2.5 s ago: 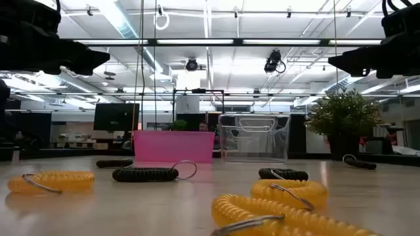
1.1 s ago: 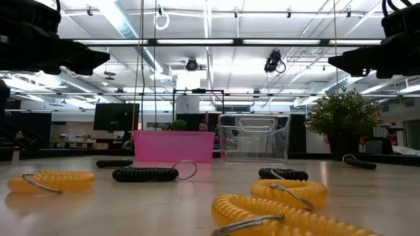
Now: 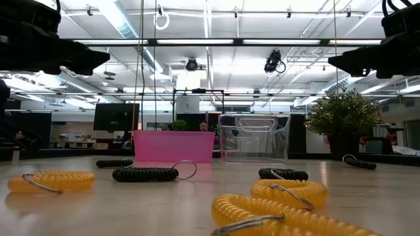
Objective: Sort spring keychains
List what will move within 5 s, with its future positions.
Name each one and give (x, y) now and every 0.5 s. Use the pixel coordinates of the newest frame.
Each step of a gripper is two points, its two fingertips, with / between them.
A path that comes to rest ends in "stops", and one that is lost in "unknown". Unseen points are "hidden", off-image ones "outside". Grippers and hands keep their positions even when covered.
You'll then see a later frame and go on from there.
robot's right gripper: (342, 57)/(328, 62) (342, 57)/(328, 62) (342, 57)/(328, 62) (342, 58)/(328, 61) (343, 26)/(332, 32) outside/(340, 11) outside outside outside outside outside

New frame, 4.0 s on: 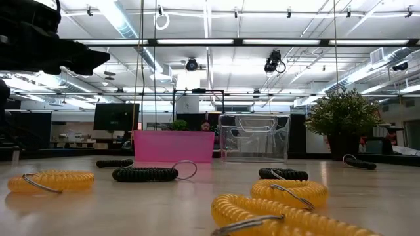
robot's right gripper: outside outside outside outside/(305, 16) (288, 23)/(295, 39) (295, 61)/(307, 69) (296, 64)/(318, 68) (318, 83)/(342, 88) (340, 127)/(365, 132) (345, 150)/(372, 154) (315, 138)/(335, 148)

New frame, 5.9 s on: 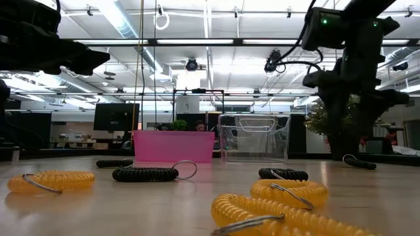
black spring keychain: (360, 163) (360, 163) (360, 163) (360, 163) (361, 164) (364, 165) (351, 153) (304, 112) (274, 89) (261, 87) (257, 86)
robot's right gripper: (332, 134)/(357, 138) (343, 173)/(367, 170) (337, 168)/(360, 166) (334, 170)/(357, 168) (340, 170)/(355, 169) (348, 171)/(350, 171) (333, 152)/(334, 152) (295, 103)/(296, 103) (264, 69)/(265, 69) (257, 75)/(258, 75) (253, 73)/(256, 75)

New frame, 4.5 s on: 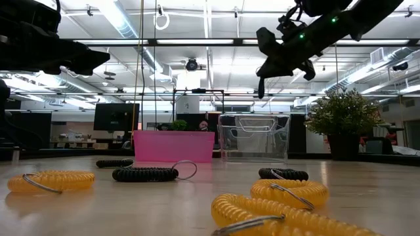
black spring keychain: (261, 87) (257, 86) (266, 157) stops
robot's right gripper: (257, 75)/(258, 75) (253, 73)/(256, 75) (249, 70)/(257, 74) (236, 6)/(239, 19) outside outside outside (250, 31)/(266, 43) (259, 126)/(277, 129) (278, 195)/(293, 188) (273, 195)/(288, 187)

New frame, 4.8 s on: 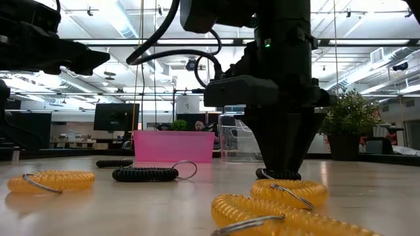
black spring keychain: (278, 175) (278, 175) (278, 175) (278, 175) (258, 163) (224, 112) (192, 71) (162, 51) (205, 46) (244, 51) (247, 59)
robot's right gripper: (274, 195)/(288, 187) (270, 194)/(284, 186) (271, 195)/(285, 187) (269, 194)/(281, 187) (265, 182)/(266, 182) (219, 95)/(219, 95) (209, 64)/(209, 64) (173, 53)/(173, 53) (214, 36)/(214, 36) (246, 54)/(246, 54) (246, 54)/(248, 57)

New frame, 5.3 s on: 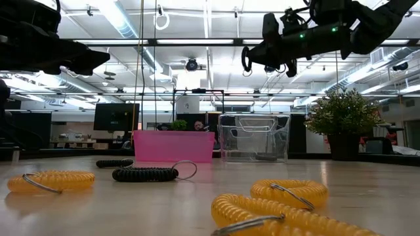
black spring keychain: (246, 60) (245, 61) (247, 81) (254, 136) (257, 157) stops
robot's right gripper: (245, 55)/(249, 59) (244, 55)/(250, 64) (242, 58)/(255, 71) (248, 72)/(263, 82) (244, 65)/(258, 77) (241, 33)/(250, 52) (242, 10)/(244, 36) outside outside outside outside

